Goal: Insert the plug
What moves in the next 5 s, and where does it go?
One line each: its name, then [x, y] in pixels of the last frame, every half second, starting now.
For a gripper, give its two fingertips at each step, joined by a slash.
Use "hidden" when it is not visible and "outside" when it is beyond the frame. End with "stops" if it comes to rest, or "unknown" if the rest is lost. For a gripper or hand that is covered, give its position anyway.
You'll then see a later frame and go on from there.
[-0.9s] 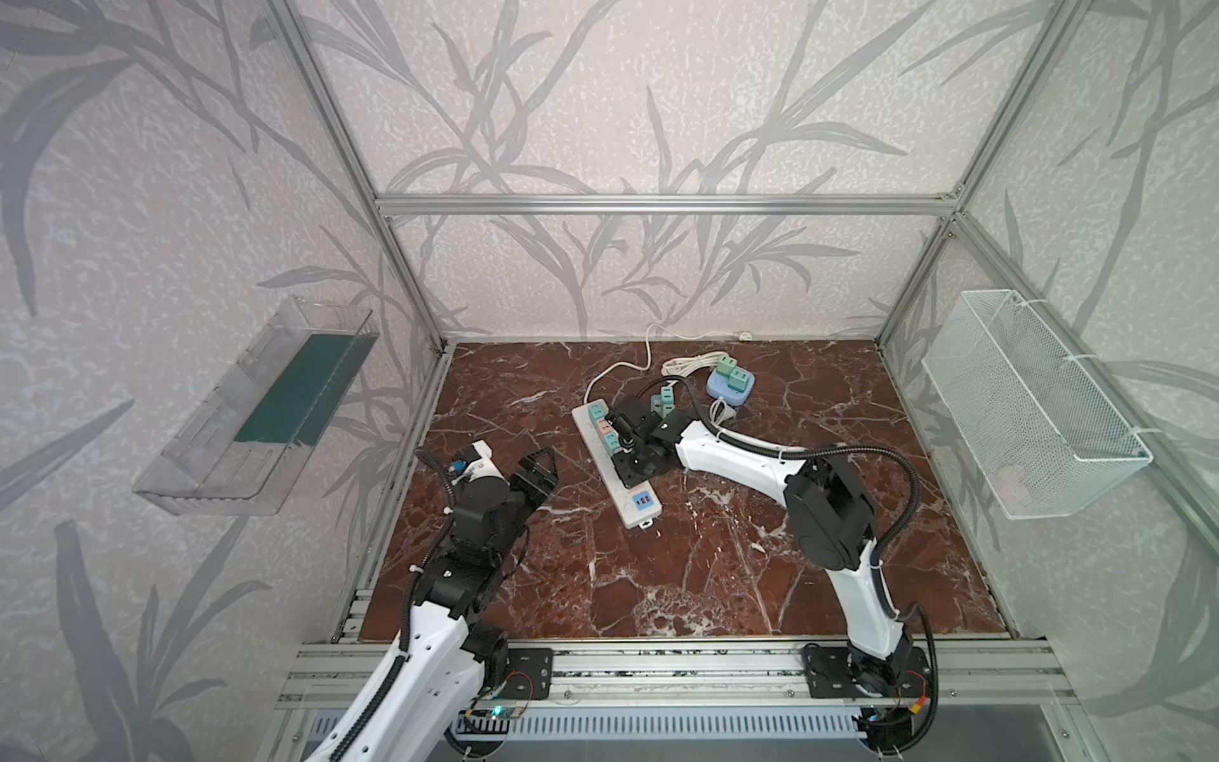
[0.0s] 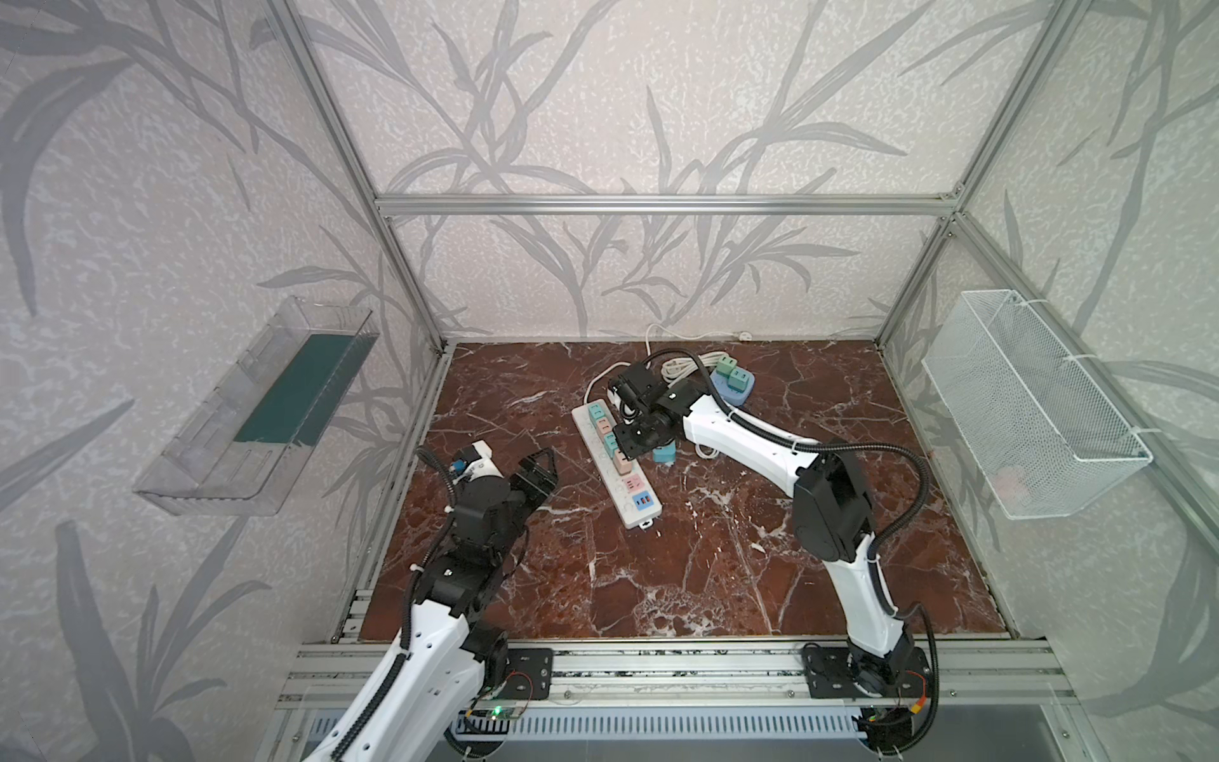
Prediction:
robot's left gripper: [529, 472]/[549, 450] [528, 472]/[549, 450] [527, 473]/[548, 451] [524, 467]/[548, 446] [515, 458]/[546, 438] [506, 450]/[556, 438] [482, 470]/[532, 463] [473, 451]/[520, 444] [481, 442]/[527, 437] stops
robot's right gripper: [619, 448]/[637, 439] [619, 453]/[636, 445] [620, 442]/[639, 433] [619, 457]/[637, 449] [635, 453]/[656, 444] [718, 460]/[767, 441] [750, 447]/[800, 433] [749, 454]/[797, 438] [769, 455]/[818, 439] [774, 469]/[820, 458] [793, 436]/[841, 436]

